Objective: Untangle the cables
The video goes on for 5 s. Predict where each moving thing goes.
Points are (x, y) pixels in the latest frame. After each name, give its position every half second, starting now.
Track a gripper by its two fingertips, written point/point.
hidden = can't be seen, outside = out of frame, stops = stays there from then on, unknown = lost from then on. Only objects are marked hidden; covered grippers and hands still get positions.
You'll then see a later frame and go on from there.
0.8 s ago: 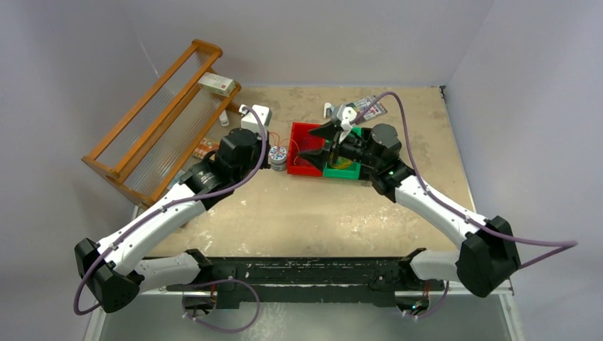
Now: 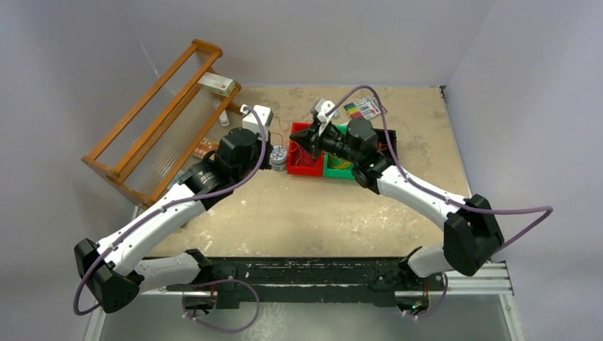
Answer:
thin orange cable: (296, 148) (304, 144) (332, 138) (366, 141) (376, 143) (382, 142) (381, 145) (380, 147) (380, 149) stops
robot's left gripper: (272, 147)/(272, 147) (269, 144)/(277, 147) (267, 147)/(278, 150) (263, 153)/(274, 154) (236, 150)/(247, 148) stops
robot's right gripper: (290, 135)/(290, 135) (317, 115)/(317, 115) (341, 111)/(341, 111) (373, 102)/(373, 102) (403, 102)/(403, 102) (408, 108)/(408, 108) (401, 111)/(401, 111) (398, 118)/(398, 118) (397, 124)/(397, 124) (381, 142)/(381, 142) (378, 148)/(378, 148)

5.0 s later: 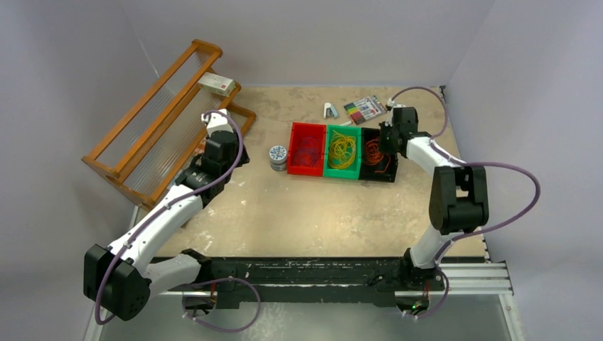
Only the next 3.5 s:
robot's left gripper: (233, 150)/(244, 147) (233, 149)/(244, 147) (233, 148)/(244, 146) (231, 147)/(243, 145) (201, 139)/(220, 133) (194, 145)/(214, 138) (193, 146)/(212, 138) (187, 147)/(207, 138)
robot's right gripper: (377, 148)/(377, 148) (368, 156)/(371, 156) (372, 132)/(387, 132) (372, 116)/(388, 115) (382, 108)/(406, 100) (374, 121)/(400, 112) (375, 128)/(402, 120) (381, 128)/(412, 121)

